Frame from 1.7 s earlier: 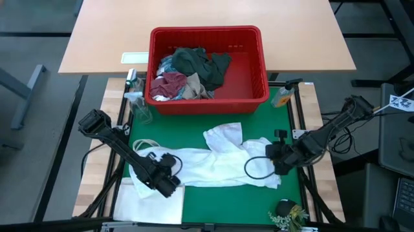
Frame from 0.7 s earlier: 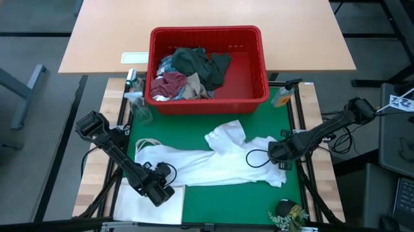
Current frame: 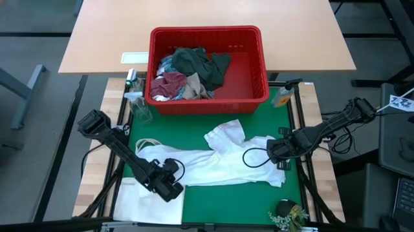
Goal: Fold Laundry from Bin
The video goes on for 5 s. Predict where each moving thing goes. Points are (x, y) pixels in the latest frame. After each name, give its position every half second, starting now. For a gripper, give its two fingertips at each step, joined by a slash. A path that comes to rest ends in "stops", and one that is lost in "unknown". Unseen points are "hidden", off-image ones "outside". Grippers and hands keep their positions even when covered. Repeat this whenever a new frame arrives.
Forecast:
robot's left gripper: (172, 178)/(173, 178) (176, 172)/(179, 176) (157, 153)/(161, 158) (159, 155)/(163, 159) (161, 156)/(161, 157) (153, 150)/(153, 150) (151, 148)/(152, 149) (154, 158)/(157, 161) (157, 186)/(159, 190) (155, 185)/(158, 189) (161, 180)/(164, 183)
robot's right gripper: (277, 153)/(277, 149) (274, 154)/(275, 150) (274, 153)/(274, 149) (271, 153)/(272, 150) (270, 157)/(270, 154) (272, 157)/(272, 154) (273, 157)/(273, 154) (273, 157)/(273, 154) (273, 157)/(273, 154) (274, 161)/(274, 157) (272, 151)/(273, 148)

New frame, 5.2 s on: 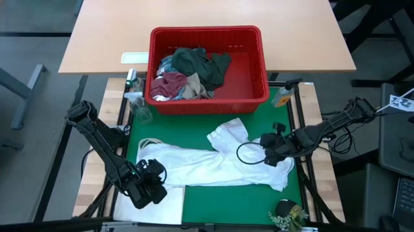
robot's left gripper: (162, 179)/(164, 183) (163, 178)/(165, 181) (163, 177)/(166, 181) (164, 176)/(167, 179) (164, 176)/(167, 179) (164, 176)/(167, 179) (165, 176)/(167, 179) (167, 173)/(169, 176) (167, 172)/(170, 175) (170, 169)/(173, 172) (183, 168)/(186, 171)
robot's right gripper: (262, 145)/(263, 142) (255, 139)/(260, 132) (249, 127)/(254, 123) (245, 127)/(251, 124) (241, 129)/(246, 126) (242, 130)/(242, 130) (237, 126)/(237, 126) (234, 134)/(235, 134) (243, 165)/(243, 165) (248, 174)/(248, 174) (248, 178)/(248, 178)

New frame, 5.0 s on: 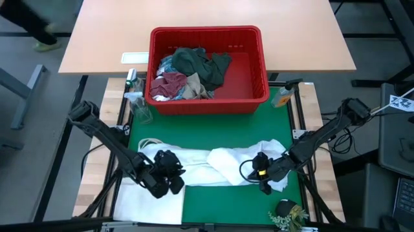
robot's left gripper: (183, 168)/(186, 171) (196, 162)/(199, 165) (202, 156)/(204, 159) (208, 154)/(210, 156) (211, 156)/(213, 159) (211, 156)/(213, 159) (211, 156)/(213, 159) (211, 158)/(213, 160) (207, 156)/(210, 159) (208, 157)/(210, 160) (200, 171)/(202, 174)
robot's right gripper: (248, 178)/(248, 178) (249, 182)/(249, 179) (254, 190)/(253, 183) (255, 170)/(255, 163) (260, 156)/(260, 148) (260, 151)/(260, 143) (258, 145)/(259, 138) (259, 148)/(259, 148) (273, 151)/(273, 150) (273, 152)/(274, 149) (277, 154)/(278, 147)

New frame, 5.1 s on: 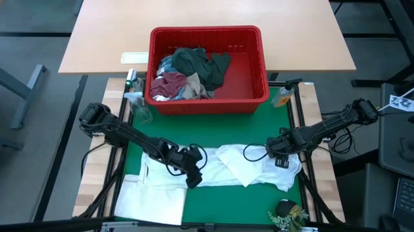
white t-shirt: (220, 166) (220, 166) (221, 166) (221, 167) (221, 167) (221, 167) (221, 167) (219, 166) (222, 167) (233, 168) (246, 168)
robot's left gripper: (200, 172)/(201, 176) (184, 186)/(186, 194) (169, 181)/(170, 190) (167, 181)/(168, 189) (166, 183)/(167, 188) (166, 185)/(166, 186) (166, 184)/(167, 187) (161, 178)/(161, 178) (173, 174)/(173, 174) (205, 171)/(205, 171) (235, 168)/(235, 168)
robot's right gripper: (277, 155)/(278, 147) (279, 157)/(280, 150) (280, 157)/(281, 150) (281, 159)/(281, 151) (279, 159)/(280, 151) (266, 163)/(265, 155) (264, 164)/(264, 156) (264, 164)/(264, 156) (263, 163)/(263, 155) (263, 163)/(263, 155) (267, 159)/(267, 151)

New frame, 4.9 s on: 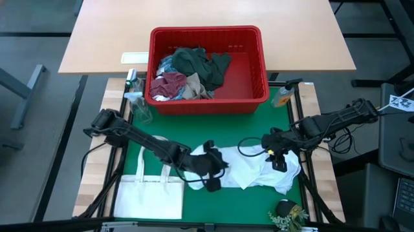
white t-shirt: (244, 168) (256, 168) (263, 168) (265, 168) stops
robot's left gripper: (230, 166)/(230, 166) (252, 173)/(252, 173) (277, 179)/(277, 179) (280, 179)/(280, 179) (279, 177)/(279, 180) (284, 173)/(284, 182) (277, 172)/(277, 181) (242, 188)/(241, 196) (218, 189)/(218, 193) (224, 188)/(224, 189) (236, 180)/(236, 180)
robot's right gripper: (266, 161)/(266, 153) (268, 157)/(268, 148) (268, 156)/(268, 148) (268, 156)/(268, 148) (268, 156)/(268, 148) (273, 155)/(273, 147) (273, 155)/(272, 147) (253, 163)/(252, 154) (235, 179)/(235, 171) (257, 174)/(257, 166) (279, 159)/(279, 150)

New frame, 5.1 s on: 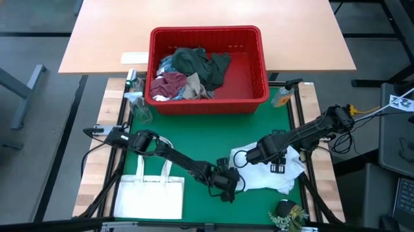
white t-shirt: (267, 168) (260, 169) (255, 169) (251, 169) stops
robot's left gripper: (235, 180)/(235, 180) (221, 178)/(221, 178) (218, 186)/(218, 186) (232, 175)/(232, 180) (236, 156)/(238, 164) (237, 153)/(239, 161) (228, 154)/(229, 162) (228, 154)/(229, 162) (228, 155)/(229, 162) (228, 154)/(228, 159) (228, 147)/(229, 147)
robot's right gripper: (281, 158)/(281, 149) (282, 160)/(282, 151) (282, 156)/(283, 148) (282, 156)/(283, 147) (285, 153)/(285, 145) (283, 148)/(284, 139) (274, 148)/(274, 139) (276, 152)/(278, 144) (277, 153)/(279, 146) (275, 155)/(276, 153) (281, 158)/(281, 158)

